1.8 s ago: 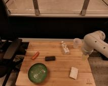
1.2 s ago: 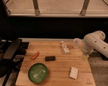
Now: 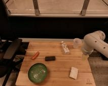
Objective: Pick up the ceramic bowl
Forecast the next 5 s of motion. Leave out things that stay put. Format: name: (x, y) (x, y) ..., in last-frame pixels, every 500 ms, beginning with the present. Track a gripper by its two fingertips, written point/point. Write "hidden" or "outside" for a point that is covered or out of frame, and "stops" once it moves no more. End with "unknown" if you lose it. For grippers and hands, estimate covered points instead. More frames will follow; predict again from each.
robot's right gripper: (82, 61)/(80, 51) (82, 61)/(80, 51) (82, 61)/(80, 51) (82, 61)/(80, 51) (82, 61)/(80, 51) (77, 62)/(74, 52) (70, 62)/(67, 52) (64, 63)/(61, 53) (58, 63)/(55, 54) (54, 63)/(51, 55) (52, 64)/(48, 55)

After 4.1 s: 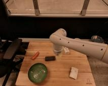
robot's right gripper: (58, 63)/(54, 54) (54, 63)/(50, 55) (52, 64)/(48, 55) (50, 64)/(46, 56) (49, 65)/(45, 57) (48, 66)/(44, 58) (48, 67)/(43, 59) (48, 67)/(43, 60) (48, 68)/(43, 61) (46, 68)/(40, 61) (43, 69)/(41, 60)

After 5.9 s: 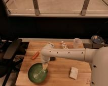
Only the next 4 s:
green ceramic bowl: (38, 73) (38, 73) (38, 73) (38, 73) (39, 74) (44, 72) (45, 69) (46, 67) (46, 65)
robot's right gripper: (44, 71)/(41, 62) (43, 71)/(41, 63) (44, 72)/(41, 63) (43, 71)/(41, 64) (43, 70)/(41, 64) (43, 64)/(43, 63) (43, 62)/(43, 61) (43, 59)/(43, 58) (43, 57)/(43, 56)

